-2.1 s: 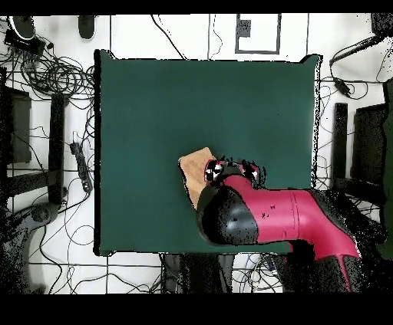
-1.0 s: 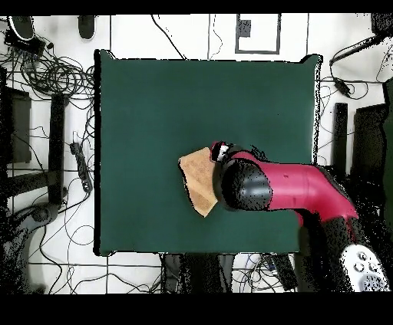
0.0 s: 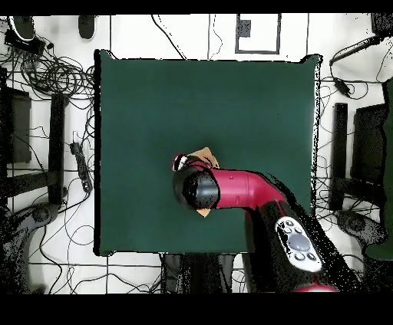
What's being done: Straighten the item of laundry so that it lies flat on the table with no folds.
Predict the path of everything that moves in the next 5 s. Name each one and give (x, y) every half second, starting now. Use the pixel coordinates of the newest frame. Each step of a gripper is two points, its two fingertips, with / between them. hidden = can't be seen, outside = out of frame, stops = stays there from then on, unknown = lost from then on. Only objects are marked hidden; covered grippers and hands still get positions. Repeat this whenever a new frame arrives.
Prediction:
gripper: (187, 159)/(199, 163) (223, 180)/(235, 187) (227, 194)/(239, 202) (207, 193)/(220, 199) (181, 185)/(195, 189) (162, 189)/(174, 192) (176, 195)/(188, 199) (203, 197)/(215, 203) (190, 194)/(202, 198) (186, 202)/(198, 206) (208, 205)/(218, 210)

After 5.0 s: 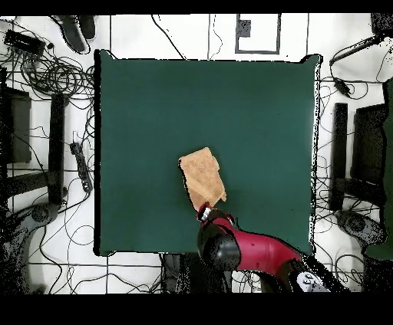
gripper: (206, 205)/(217, 210) (208, 210)/(219, 215) (200, 216)/(210, 221) (195, 221)/(206, 225) (196, 220)/(206, 224) (203, 215)/(213, 220) (207, 216)/(218, 222) (202, 214)/(213, 220) (202, 211)/(213, 216) (204, 203)/(215, 209) (198, 203)/(208, 208)

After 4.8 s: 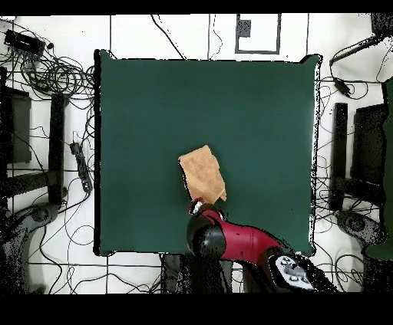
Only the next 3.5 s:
orange cloth: (202, 176) (202, 177) (202, 177) (202, 174) (202, 167) (202, 158) (202, 142) (193, 124)
gripper: (201, 201)/(211, 206) (198, 206)/(204, 210) (201, 207)/(201, 208) (205, 202)/(205, 202) (212, 189)/(212, 189) (219, 160)/(219, 160) (210, 125)/(210, 125) (162, 97)/(163, 97)

